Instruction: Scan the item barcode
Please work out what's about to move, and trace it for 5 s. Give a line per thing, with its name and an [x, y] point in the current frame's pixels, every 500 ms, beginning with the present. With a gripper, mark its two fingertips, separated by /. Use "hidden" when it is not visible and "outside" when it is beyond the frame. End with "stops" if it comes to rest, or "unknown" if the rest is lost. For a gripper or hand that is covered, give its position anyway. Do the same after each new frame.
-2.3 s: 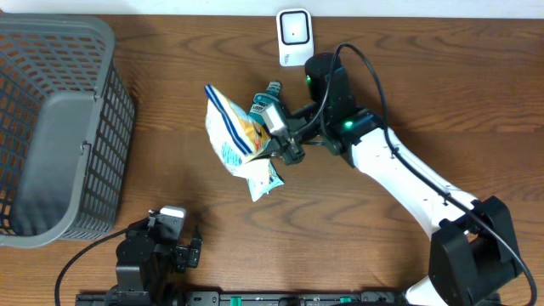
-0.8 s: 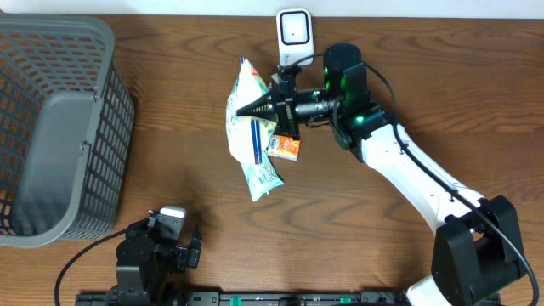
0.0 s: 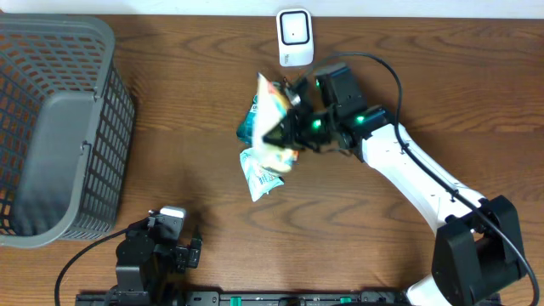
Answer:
white and yellow snack bag: [274, 124] [308, 137] [311, 139] [311, 146] [310, 157] [309, 167] [308, 168] [308, 168] [307, 169] [308, 170] [309, 175]
robot's right gripper: [265, 139]/[265, 139] [293, 135]/[331, 140] [316, 138]/[316, 138] [313, 161]/[313, 161] [318, 150]/[318, 150] [311, 189]/[311, 189] [312, 166]/[312, 166] [324, 190]/[324, 190] [317, 173]/[317, 173] [314, 191]/[314, 191] [315, 188]/[315, 188]

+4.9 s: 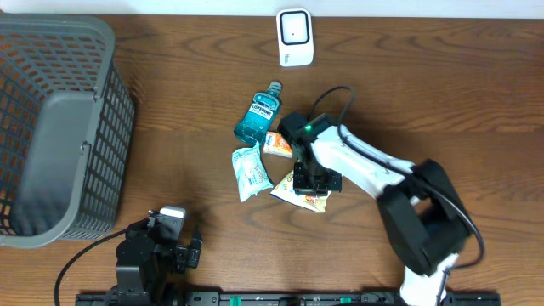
white and yellow snack bag: [309, 175] [309, 175] [309, 178] [308, 181] [311, 180] [317, 175] [323, 170] [330, 169] [325, 161] [298, 149] [295, 140]
robot's right gripper: [316, 195]/[316, 195] [318, 195]/[318, 195] [310, 202]/[310, 202] [311, 194]/[313, 193] [318, 210]/[318, 210] [279, 200]/[319, 190] [272, 218]/[303, 193] [305, 198]/[305, 198] [291, 174]/[291, 174] [289, 139]/[289, 139] [293, 125]/[293, 125]

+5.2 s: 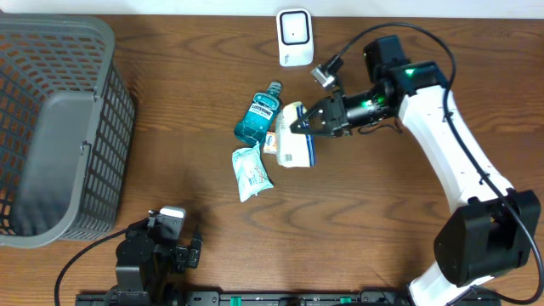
white and yellow snack bag: [294, 137] [270, 151] [287, 159] [312, 165] [321, 167] [320, 169] [318, 172] [316, 174] [304, 163] [302, 149] [311, 164]
robot's right gripper: [290, 129]/[290, 129] [267, 149]/[267, 149] [299, 159]/[299, 159] [343, 168]/[343, 168] [357, 173]/[361, 175] [362, 138]/[398, 149] [331, 153]/[357, 143] [326, 173]/[331, 170] [319, 164]/[319, 164] [316, 145]/[316, 145] [337, 163]/[337, 163]

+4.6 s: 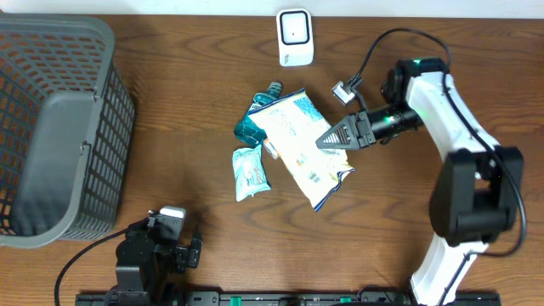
white and yellow snack bag: [302, 146] [314, 168] [353, 125] [345, 86] [318, 88] [306, 91] [307, 91] [307, 90] [307, 89] [309, 83] [321, 78]
robot's right gripper: [318, 144]/[318, 144] [339, 169]/[339, 169] [371, 130]/[371, 130] [350, 45]/[350, 45] outside [300, 46]/[313, 26] [338, 52]/[368, 24] [311, 77]/[330, 53] [304, 92]/[316, 78] [311, 82]/[312, 82] [324, 72]/[324, 72]

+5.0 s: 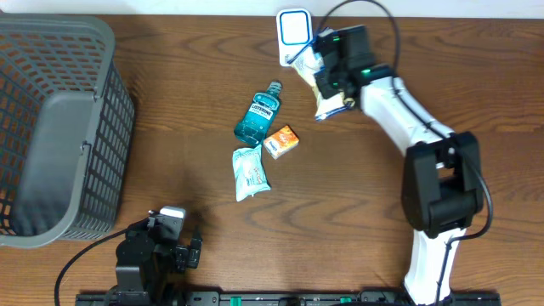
white and yellow snack bag: [321, 78] [305, 108] [306, 107] [306, 107] [308, 108] [311, 112] [324, 53] [341, 21] [319, 22] [301, 21] [294, 15]
robot's right gripper: [324, 72]/[324, 72] [300, 111]/[320, 96] [302, 108]/[331, 94] [315, 99]/[339, 91] [315, 106]/[323, 103] [317, 114]/[317, 114] [338, 56]/[338, 56] outside [326, 5]/[326, 5] [293, 2]/[293, 2] [278, 3]/[278, 3]

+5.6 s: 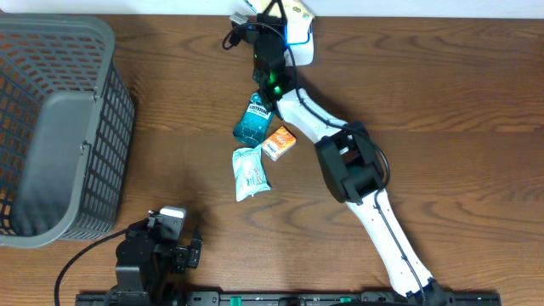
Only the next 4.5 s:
white and yellow snack bag: [285, 9] [403, 16] [498, 69] [534, 140] hidden [541, 175] stops
robot's right gripper: [280, 2]/[280, 2] outside [542, 64]/[542, 64] outside [448, 75]/[472, 105] [304, 102]/[335, 105] [286, 121]/[310, 128] [281, 136]/[301, 144] [279, 134]/[291, 139] [283, 137]/[283, 137]

